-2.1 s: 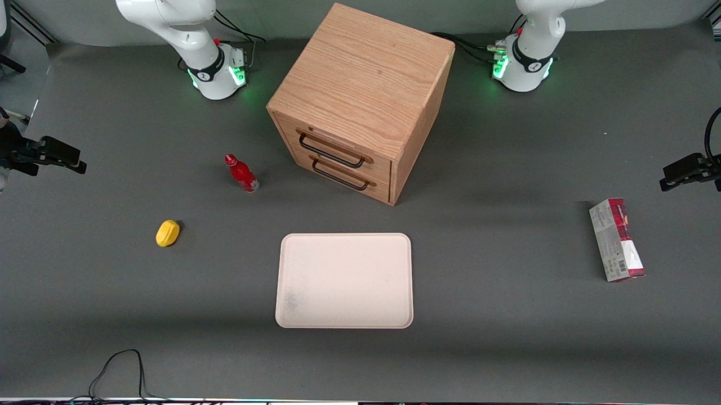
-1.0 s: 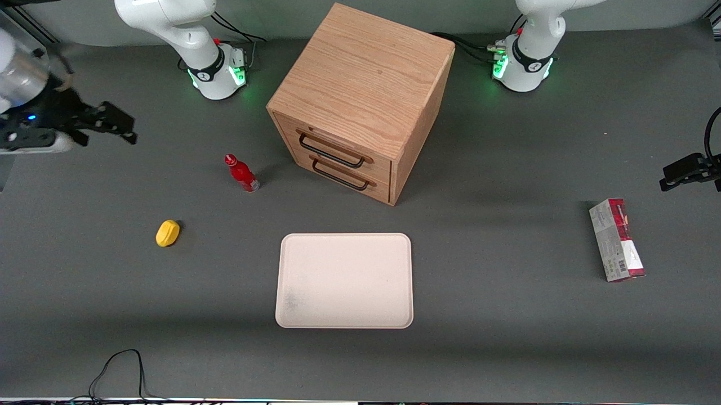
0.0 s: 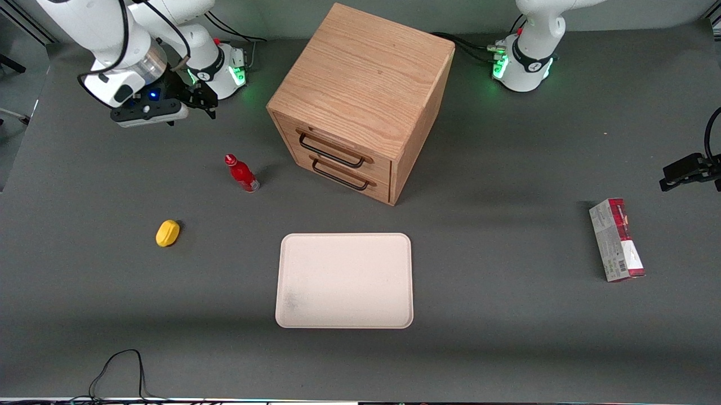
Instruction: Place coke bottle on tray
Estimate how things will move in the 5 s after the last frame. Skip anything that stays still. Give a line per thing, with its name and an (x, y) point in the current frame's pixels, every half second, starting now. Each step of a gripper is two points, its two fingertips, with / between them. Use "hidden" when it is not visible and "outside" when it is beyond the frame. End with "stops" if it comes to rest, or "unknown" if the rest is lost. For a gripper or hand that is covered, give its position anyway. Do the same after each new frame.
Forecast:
red coke bottle: (242, 173) (242, 173) (242, 173) (242, 173) (242, 173) (242, 173) (228, 164) (205, 149) (218, 176) (235, 207) (252, 238)
gripper: (174, 122)/(212, 116) (195, 146)/(229, 141) (209, 157)/(241, 152) (214, 163)/(245, 158) (216, 163)/(246, 160) (227, 163)/(237, 161) (222, 158)/(233, 157) (185, 134)/(198, 132) (163, 126)/(178, 124) (194, 193)/(209, 191) (229, 221)/(244, 219)

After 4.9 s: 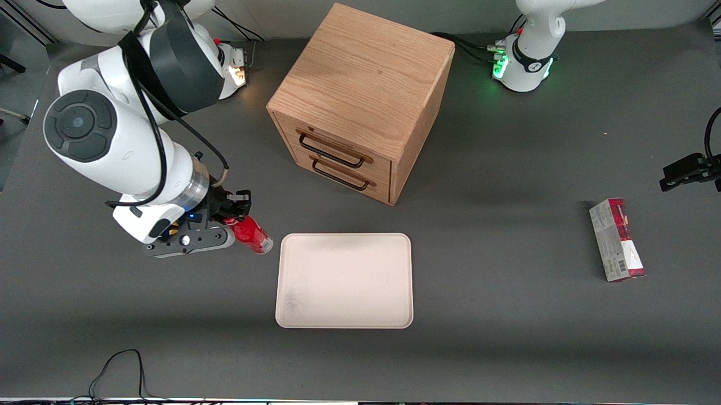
red coke bottle: (249, 234) (269, 259) (284, 278) (290, 285) stops
gripper: (227, 219)/(241, 217) (251, 250)/(265, 248) (266, 271)/(279, 269) (272, 278)/(284, 276) (273, 279)/(287, 277) (252, 273)/(289, 268) (205, 231)/(248, 226) (131, 187)/(177, 188) (67, 169)/(110, 169) (52, 165)/(93, 163) (48, 164)/(90, 164)

